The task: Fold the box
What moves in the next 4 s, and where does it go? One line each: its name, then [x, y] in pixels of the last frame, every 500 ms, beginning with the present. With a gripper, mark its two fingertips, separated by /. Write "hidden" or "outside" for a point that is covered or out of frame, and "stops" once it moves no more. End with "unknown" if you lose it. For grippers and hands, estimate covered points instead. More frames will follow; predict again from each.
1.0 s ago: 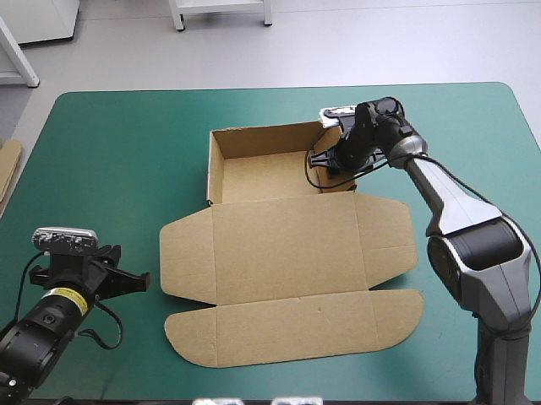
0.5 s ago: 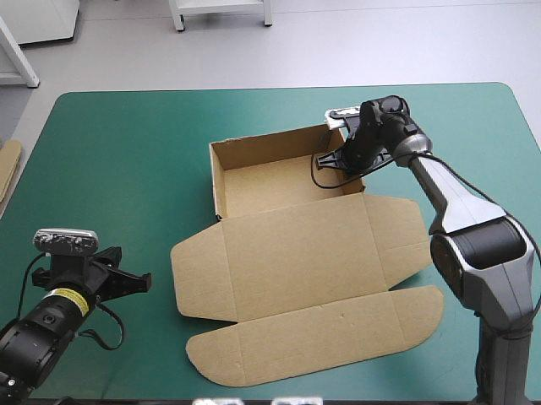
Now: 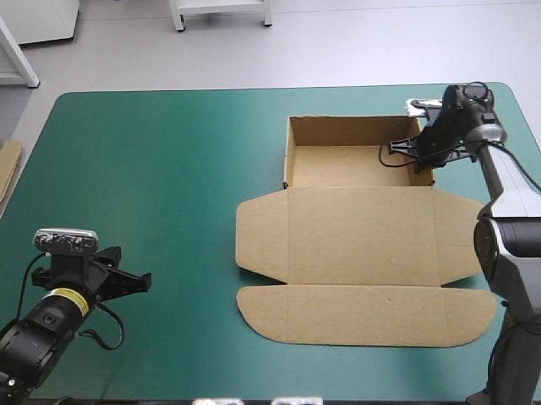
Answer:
brown cardboard box: [362, 236] [411, 230] [460, 224] [484, 222] stops
left gripper: [119, 251]/[150, 282] [119, 251]/[150, 282] [119, 251]/[150, 283] [119, 251]/[150, 283] [119, 251]/[150, 283] [119, 251]/[150, 283] [119, 250]/[150, 283] [118, 249]/[149, 284] [121, 263]/[147, 302]
right gripper: [417, 170]/[425, 169] outside outside outside outside outside outside [403, 124]/[397, 144] [374, 248]/[374, 283]

